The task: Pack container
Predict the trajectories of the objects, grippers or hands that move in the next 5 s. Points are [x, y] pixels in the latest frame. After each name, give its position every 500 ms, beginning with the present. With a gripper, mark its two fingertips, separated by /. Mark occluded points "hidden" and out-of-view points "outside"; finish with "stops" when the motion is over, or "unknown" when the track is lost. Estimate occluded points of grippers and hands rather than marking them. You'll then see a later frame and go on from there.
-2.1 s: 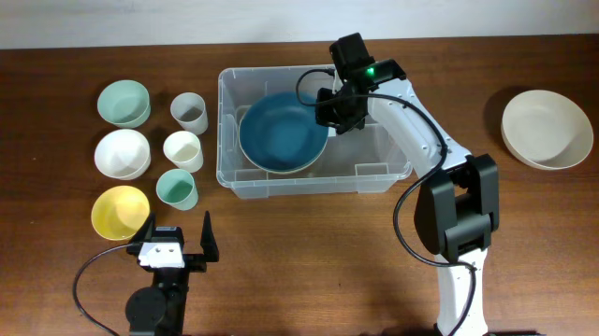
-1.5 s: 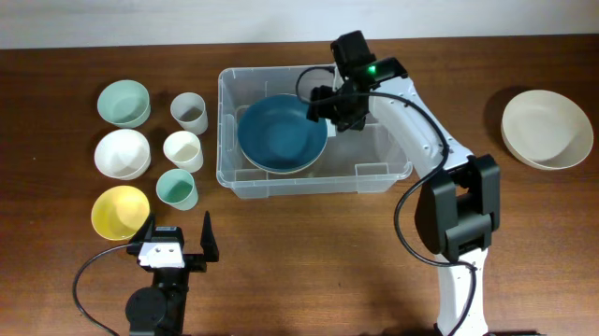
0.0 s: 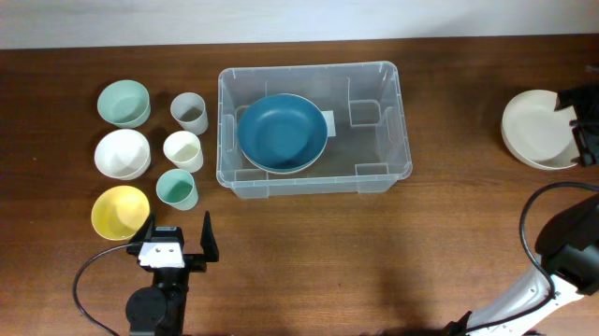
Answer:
large cream bowl: [547, 130] [547, 130] [547, 130] [547, 130] [547, 130] [547, 130] [528, 125] [533, 69] [476, 25] [323, 57] [278, 89]
robot's right gripper: [559, 112]/[573, 157] [553, 139]/[560, 181] [542, 146]/[549, 187] [544, 149]/[549, 179] [547, 150]/[550, 173] [543, 158]/[545, 171] [544, 160]/[544, 160] [544, 125]/[544, 125] [490, 42]/[490, 42] [350, 76]/[350, 76] [325, 102]/[325, 102]

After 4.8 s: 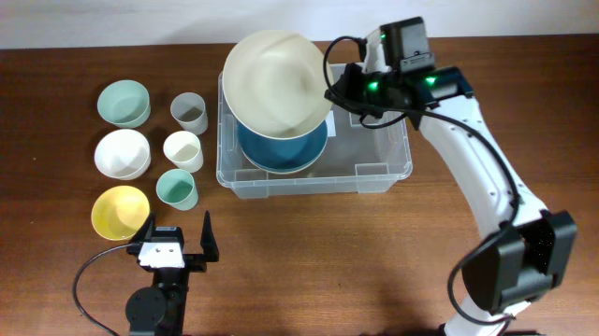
large cream bowl: [278, 84] [279, 97] [280, 110] [282, 121] [280, 128] stops
robot's right gripper: [327, 95]/[327, 95] [323, 113]/[323, 113] [322, 115]/[323, 116] [321, 118]/[323, 119] [317, 120]/[319, 121] [308, 114]/[337, 125] [367, 39]/[410, 55] [556, 61]/[597, 99] outside [588, 151]/outside [586, 152]/outside

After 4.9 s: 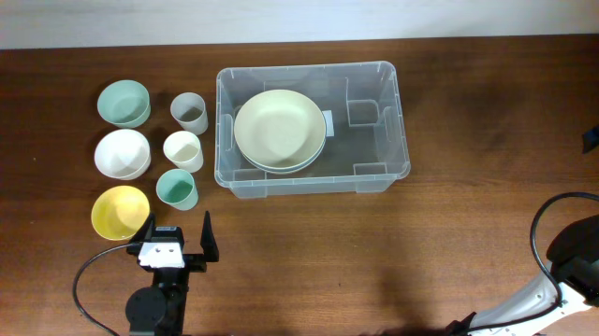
robot's left gripper: [154, 213]/[206, 213] [154, 213]/[206, 212] [154, 213]/[206, 212] [156, 208]/[209, 210] [143, 196]/[203, 201] [144, 149]/[202, 161] [104, 156]/[161, 151] [71, 181]/[123, 155] [73, 202]/[116, 170] [76, 233]/[113, 198] [88, 236]/[125, 202]

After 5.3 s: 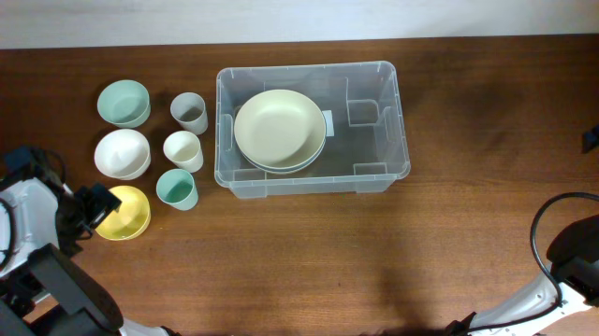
small yellow bowl: [121, 213] [121, 213] [121, 213] [121, 213] [121, 215] [124, 216] [112, 211] [76, 198] [80, 109] [229, 46] [338, 48]
robot's left gripper: [82, 250]/[116, 213] [84, 254]/[117, 217] [93, 251]/[116, 225] [97, 249]/[114, 230] [106, 242]/[109, 239] [109, 238]/[109, 238] [99, 240]/[99, 240] [60, 232]/[60, 232] [40, 134]/[40, 134] [211, 43]/[211, 43] [319, 46]/[319, 46]

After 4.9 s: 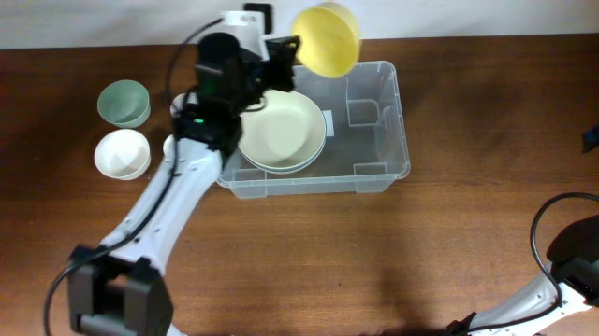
small yellow bowl: [326, 40] [387, 78] [375, 88] [367, 102] [359, 117] [354, 127] stops
robot's left gripper: [303, 40]/[303, 40] [356, 69]/[358, 69] [345, 79]/[347, 79] [339, 95]/[341, 95] [334, 106]/[336, 107] [328, 117]/[330, 117] [328, 120]/[332, 120] [316, 99]/[337, 105] [191, 98]/[232, 99] [79, 149]/[115, 125] [82, 193]/[111, 164]

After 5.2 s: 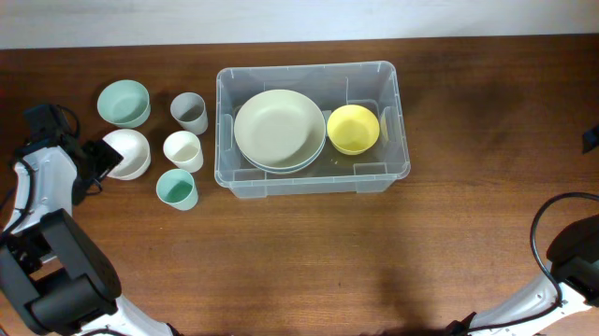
small white bowl: [123, 154] [123, 154] [118, 158] [114, 161] [133, 140] [186, 83] [265, 63] [342, 93] [363, 114] [358, 119] [358, 120]
robot's left gripper: [84, 190]/[113, 162] [94, 188]/[119, 158] [105, 187]/[119, 169] [112, 178]/[112, 178] [50, 170]/[50, 170] [85, 86]/[85, 86] [258, 67]/[258, 67] [333, 92]/[333, 92] [337, 108]/[337, 108] [333, 112]/[333, 112] [331, 114]/[332, 114]

